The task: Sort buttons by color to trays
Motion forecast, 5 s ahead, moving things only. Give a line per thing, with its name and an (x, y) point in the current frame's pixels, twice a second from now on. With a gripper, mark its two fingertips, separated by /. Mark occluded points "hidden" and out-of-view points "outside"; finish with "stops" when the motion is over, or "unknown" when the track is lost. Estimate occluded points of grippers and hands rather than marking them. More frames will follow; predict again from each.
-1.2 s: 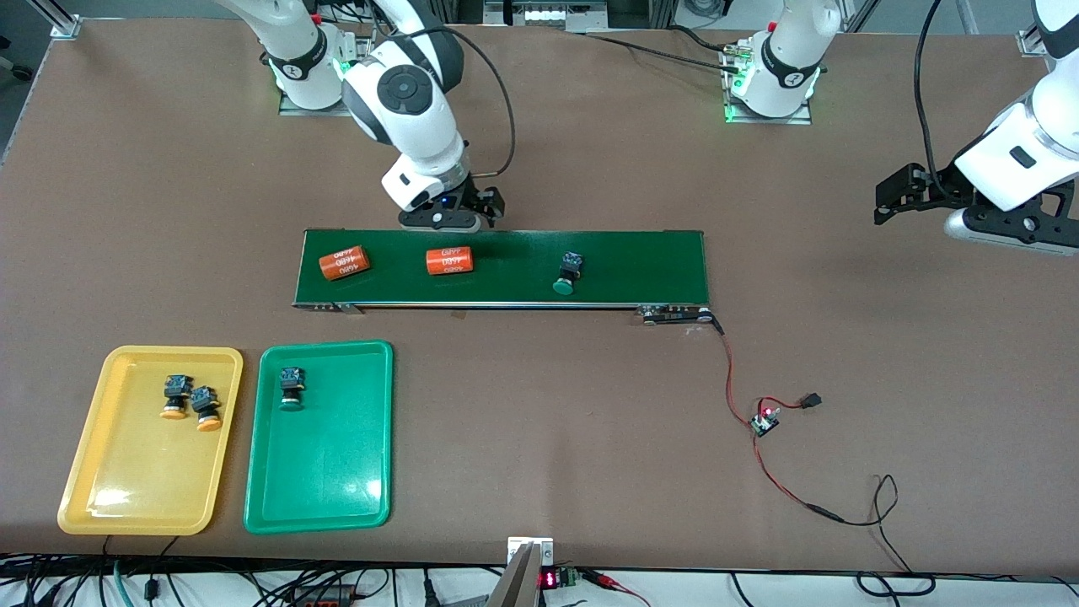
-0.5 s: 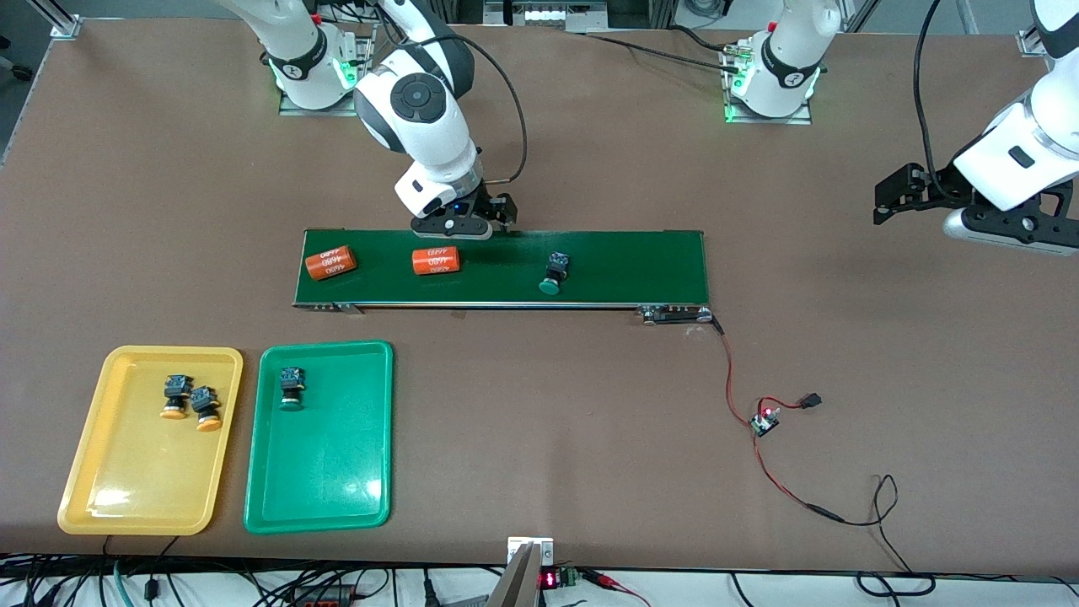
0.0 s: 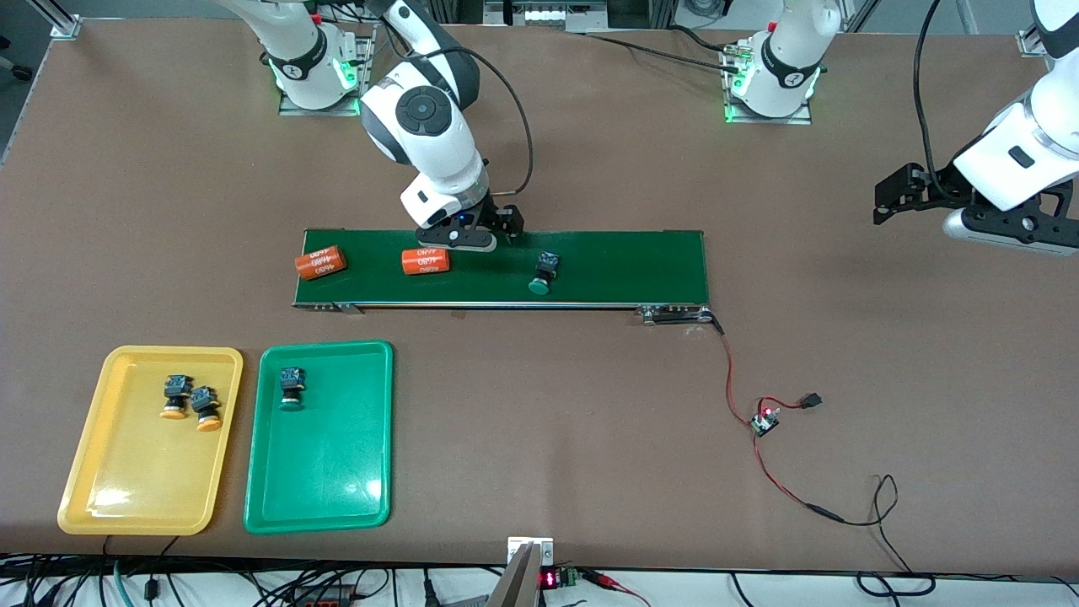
orange cylinder: (320, 263) (309, 263) (291, 274) (272, 286) (253, 297) (251, 302) (251, 307) (253, 312) (253, 314) (253, 314) hidden
orange cylinder: (425, 260) (415, 260) (405, 260) (394, 260) (384, 260) (373, 260) (363, 260) (354, 260) hidden (339, 260) hidden
green push button: (543, 273) (533, 273) (523, 273) (512, 273) (502, 273) (491, 273) (481, 274) (461, 291) (400, 341) (350, 378) (349, 392)
robot's right gripper: (463, 237)/(508, 241) (458, 243)/(503, 247) (456, 246)/(500, 251) (456, 254)/(499, 265) (458, 269)/(500, 282) (463, 268)/(505, 281) (471, 276)/(496, 283) (465, 294)/(484, 300) (391, 351)/(413, 355) (341, 397)/(363, 395) (333, 410)/(356, 406)

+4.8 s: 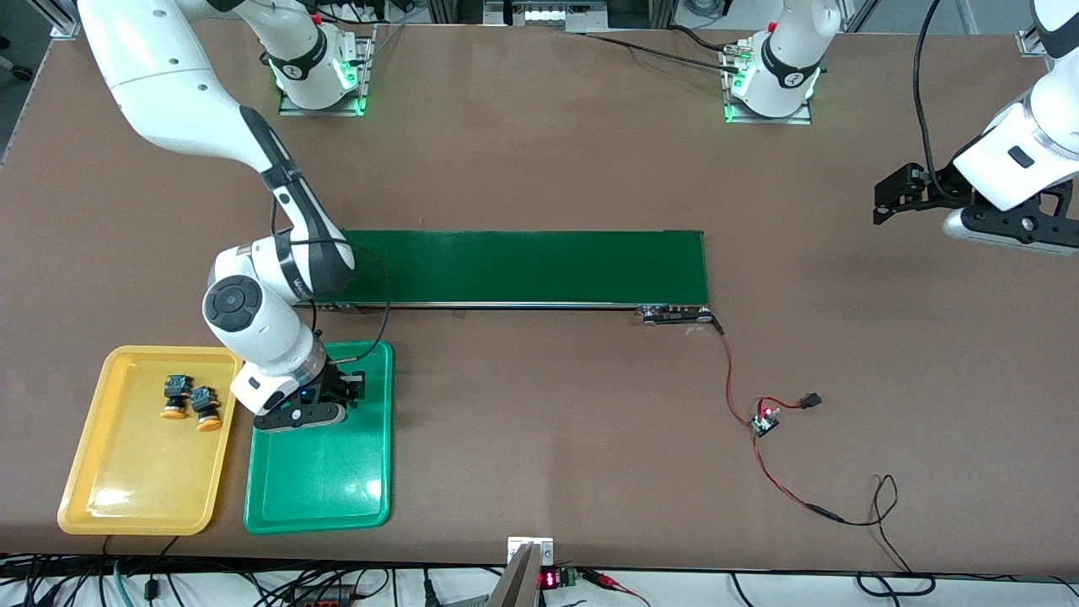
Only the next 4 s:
orange cylinder: hidden hidden (300, 258) (290, 261) (260, 280) (252, 289) stops
robot's right gripper: (331, 408)/(352, 405) (323, 410)/(361, 404) (288, 398)/(339, 392) (183, 296)/(245, 295) (88, 199)/(158, 204) (95, 194)/(164, 198) (100, 200)/(167, 204) stops

